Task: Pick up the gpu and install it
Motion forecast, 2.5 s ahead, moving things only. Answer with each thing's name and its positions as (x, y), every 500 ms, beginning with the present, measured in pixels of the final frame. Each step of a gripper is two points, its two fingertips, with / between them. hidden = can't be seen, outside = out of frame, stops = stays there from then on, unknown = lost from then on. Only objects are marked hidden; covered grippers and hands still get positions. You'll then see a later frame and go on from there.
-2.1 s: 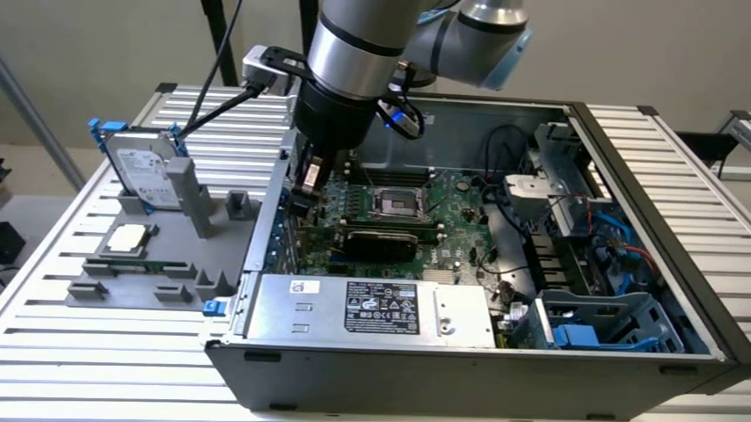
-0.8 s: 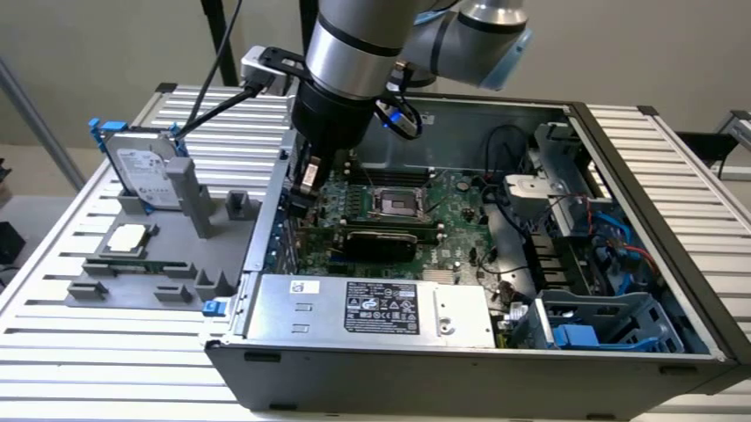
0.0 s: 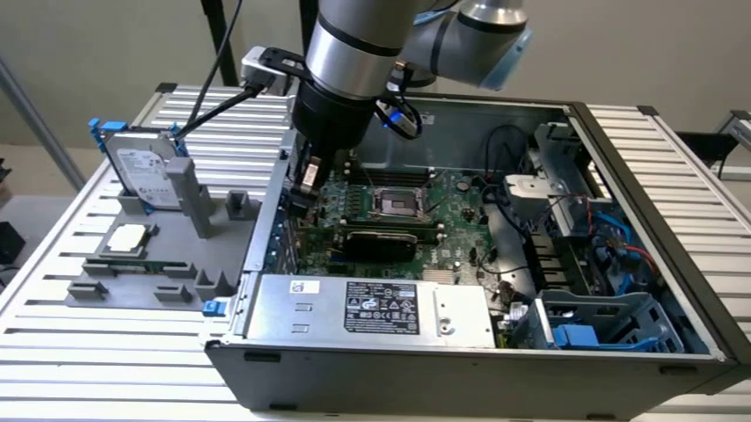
gripper: (297, 213)/(297, 213) (305, 208)/(305, 208) (315, 207)/(315, 207) (325, 210)/(325, 210) (338, 212)/(338, 213) (350, 214)/(350, 214)

